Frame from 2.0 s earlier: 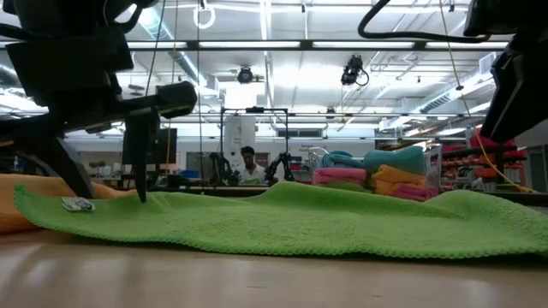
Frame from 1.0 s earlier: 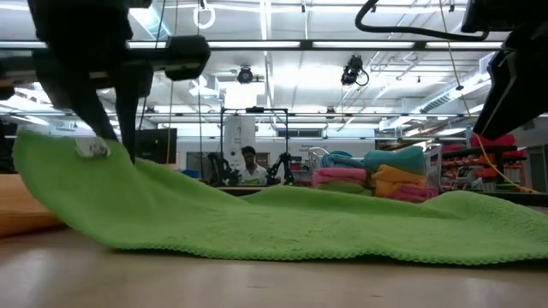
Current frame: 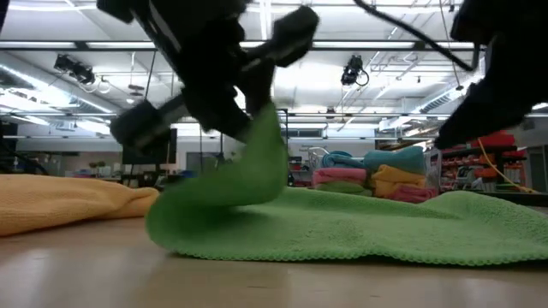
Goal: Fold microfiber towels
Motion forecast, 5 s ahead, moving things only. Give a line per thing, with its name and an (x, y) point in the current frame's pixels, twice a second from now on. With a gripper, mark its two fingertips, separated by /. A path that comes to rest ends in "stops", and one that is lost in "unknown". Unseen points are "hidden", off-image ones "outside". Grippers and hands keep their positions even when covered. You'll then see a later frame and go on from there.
green microfiber towel: (351, 214) (368, 214) (385, 214) (399, 214) (403, 214) (406, 214) (410, 214) (411, 215) (411, 215) (411, 214) (415, 202)
robot's left gripper: (286, 161)/(283, 163) (347, 151)/(345, 154) (356, 183)/(352, 187) (388, 136)/(384, 141) (393, 133)/(392, 134) (382, 147)/(382, 147) (377, 153)/(377, 154) (318, 148)/(304, 157) (230, 210)/(202, 220) (227, 206)/(209, 213) (229, 201)/(228, 202)
robot's right gripper: (441, 134)/(436, 144) (451, 173)/(445, 180) (447, 182)/(441, 186) (447, 182)/(442, 185) (442, 133)/(430, 149) (438, 78)/(424, 117) (414, 144)/(411, 155) (446, 161)/(445, 161) (446, 158)/(446, 158) (444, 156)/(443, 156) (452, 157)/(452, 158)

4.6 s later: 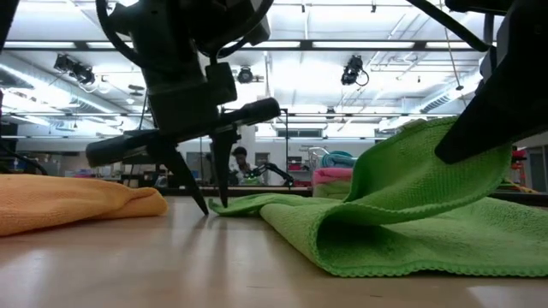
green microfiber towel: (411, 214) (416, 199) (428, 191) (450, 195) (462, 202) (467, 212) (471, 218) stops
robot's left gripper: (225, 207)/(208, 213) (249, 178)/(249, 179) (317, 123)/(317, 123) (354, 122)/(354, 123) (389, 120)/(388, 121) (393, 135)/(393, 137) (409, 148)/(409, 151) (416, 150)/(416, 151) (421, 142)/(421, 142) (425, 141)/(425, 142) (420, 154)/(420, 154)
robot's right gripper: (442, 155)/(442, 155) (460, 140)/(459, 141) (486, 71)/(486, 73) outside outside outside outside outside outside outside outside

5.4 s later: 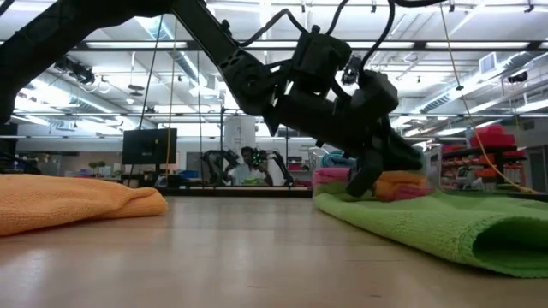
robot's left gripper: (418, 157)/(419, 165) (414, 153)/(414, 172) (378, 200)/(364, 215) (388, 142)/(370, 153) (392, 141)/(376, 148) (399, 135)/(388, 138) (397, 135)/(388, 138) (395, 137)/(386, 141) (378, 139)/(363, 143) (362, 144)/(344, 148) (338, 143)/(324, 151)

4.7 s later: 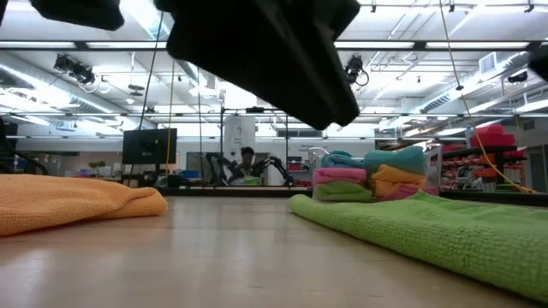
green microfiber towel: (474, 236) (473, 227) (471, 217) (471, 213) (475, 217) (471, 206) (448, 189) (427, 194) (424, 206) stops
robot's left gripper: (350, 119)/(328, 121) (344, 177)/(335, 188) (357, 219)/(349, 234) (368, 228)/(356, 248) (364, 237)/(347, 257) (367, 241)/(353, 260) (319, 197)/(303, 215) (285, 190)/(269, 206) (282, 190)/(268, 204) (288, 187)/(273, 202) (348, 129)/(339, 138)
robot's right gripper: outside outside outside outside outside outside (481, 122)/(481, 122) (453, 152)/(453, 152) (444, 177)/(444, 177) (447, 180)/(443, 179) (455, 139)/(441, 141)

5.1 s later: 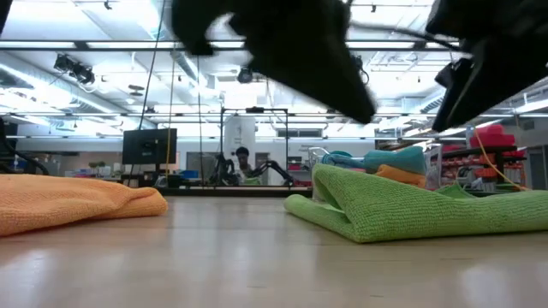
robot's left gripper: (369, 116)/(365, 123) (380, 166)/(380, 173) (329, 213)/(324, 223) (319, 190)/(312, 197) (311, 185)/(300, 195) (317, 189)/(310, 197) (316, 187)/(306, 196) (331, 177)/(302, 208) (294, 191)/(279, 203) (267, 194)/(262, 198) (275, 198)/(283, 195)
robot's right gripper: (452, 128)/(437, 132) (456, 166)/(434, 168) (449, 215)/(433, 209) (448, 164)/(430, 166) outside/(488, 150) (511, 207)/(439, 169) (545, 177)/(476, 146) (542, 174)/(490, 151) (495, 171)/(468, 162) (469, 149)/(454, 154) (435, 161)/(432, 167)

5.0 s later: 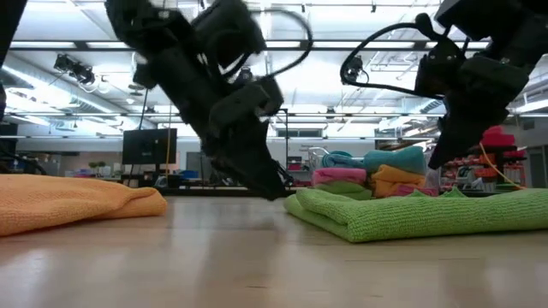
green microfiber towel: (424, 215) (424, 215) (424, 214) (424, 214) (421, 212) (408, 204) (398, 196) (397, 189) (396, 184) (398, 191) (407, 202)
robot's left gripper: (275, 198)/(283, 195) (284, 201)/(292, 190) (297, 210)/(300, 207) (293, 209)/(294, 209) (291, 211)/(292, 210) (293, 207)/(294, 206) (299, 149)/(299, 148) (301, 138)/(301, 137) (305, 125)/(304, 124) (286, 133)/(282, 131) (275, 124)/(266, 120)
robot's right gripper: (435, 161)/(432, 167) (430, 156)/(425, 163) (426, 155)/(421, 161) (404, 187)/(404, 190) (400, 212)/(401, 213) (415, 211)/(415, 212) (410, 172)/(410, 172) (423, 162)/(423, 162) (419, 132)/(419, 133) (445, 157)/(445, 157) (467, 164)/(467, 164)

